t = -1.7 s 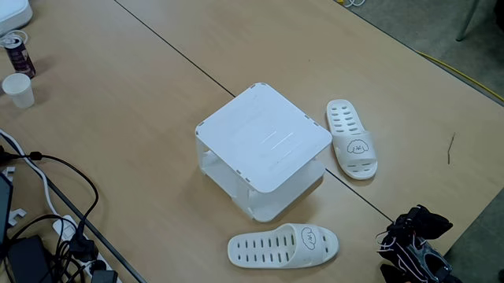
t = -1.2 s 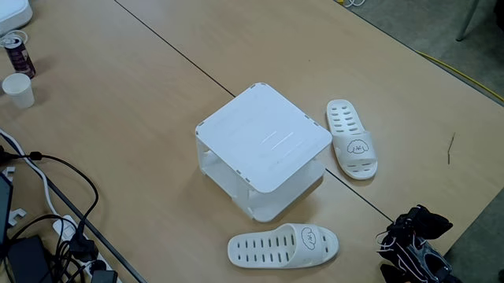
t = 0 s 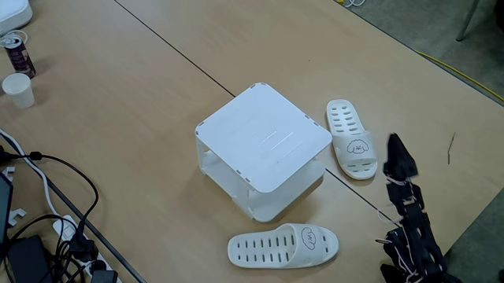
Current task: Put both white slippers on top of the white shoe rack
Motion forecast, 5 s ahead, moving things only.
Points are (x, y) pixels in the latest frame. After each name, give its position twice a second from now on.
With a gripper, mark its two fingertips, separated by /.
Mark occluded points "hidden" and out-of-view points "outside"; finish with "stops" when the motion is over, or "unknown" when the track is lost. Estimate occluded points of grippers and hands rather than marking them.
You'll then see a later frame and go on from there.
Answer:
white slipper with dog print: (283, 246) (283, 246) (283, 246) (283, 246) (280, 249) (272, 255) stops
gripper: (394, 134)/(394, 134) (364, 142)/(364, 142) (343, 168)/(343, 169) (317, 210)/(317, 210) (317, 219)/(317, 219) (305, 241)/(305, 241) (308, 229)/(310, 231) (310, 247)/(316, 252) (302, 248)/(311, 257) (298, 251)/(305, 260) (297, 254)/(302, 263)

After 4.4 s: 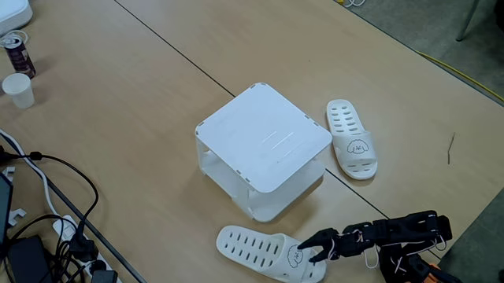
white slipper with dog print: (272, 255) (272, 255) (272, 255) (269, 251) (268, 260) (261, 264) (256, 214) (251, 182) (245, 156) (245, 146) (247, 146)
gripper: (297, 248)/(304, 257) (298, 253)/(303, 263) (292, 254)/(297, 263) (288, 253)/(290, 257) (288, 253)/(288, 254) (289, 261)/(289, 262) (282, 217)/(282, 218) (278, 163)/(277, 164) (266, 147)/(266, 148) (263, 146)/(263, 147) (261, 148)/(260, 153)

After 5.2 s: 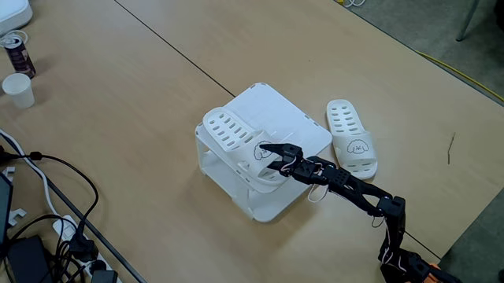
gripper: (260, 147)/(260, 158) (263, 156)/(263, 166) (294, 139)/(292, 149) (369, 131)/(365, 141) (372, 151)/(367, 160) (369, 158)/(365, 168) (364, 149)/(359, 161) (360, 145)/(355, 157) (358, 138)/(355, 146) (362, 148)/(361, 149) (362, 144)/(359, 151)

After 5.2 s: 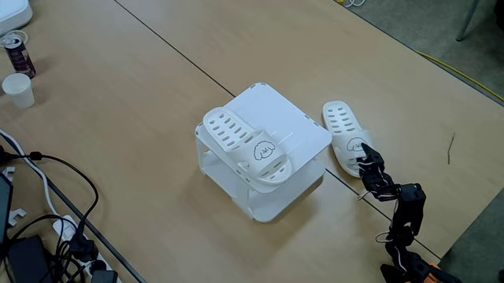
white slipper with dog print: (349, 139) (349, 139) (349, 135) (349, 114) (330, 96) (300, 94) (286, 105) (279, 117) (278, 119) stops
gripper: (362, 144)/(359, 152) (360, 144)/(357, 152) (360, 141)/(360, 142) (361, 118)/(361, 119) (349, 97)/(348, 98) (319, 97)/(318, 98) (313, 106)/(312, 107) (302, 119)/(302, 120) (302, 120)/(302, 121) stops

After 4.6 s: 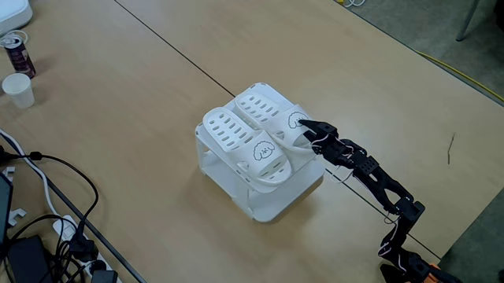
gripper: (300, 123)/(300, 124) (300, 122)/(300, 123) (300, 120)/(299, 121) (299, 124)/(299, 125) (298, 123)/(297, 130) (301, 131)/(300, 139) (310, 133)/(309, 141) (323, 145)/(323, 146) (326, 155)/(326, 156) (322, 156)/(321, 157) (320, 156)/(320, 157)

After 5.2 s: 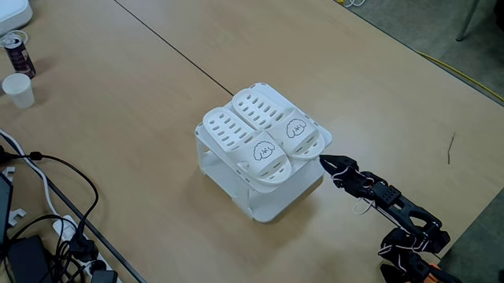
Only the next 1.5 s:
gripper: (320, 156)/(320, 157) (330, 160)/(330, 160) (343, 165)/(342, 166) (388, 170)/(387, 170)

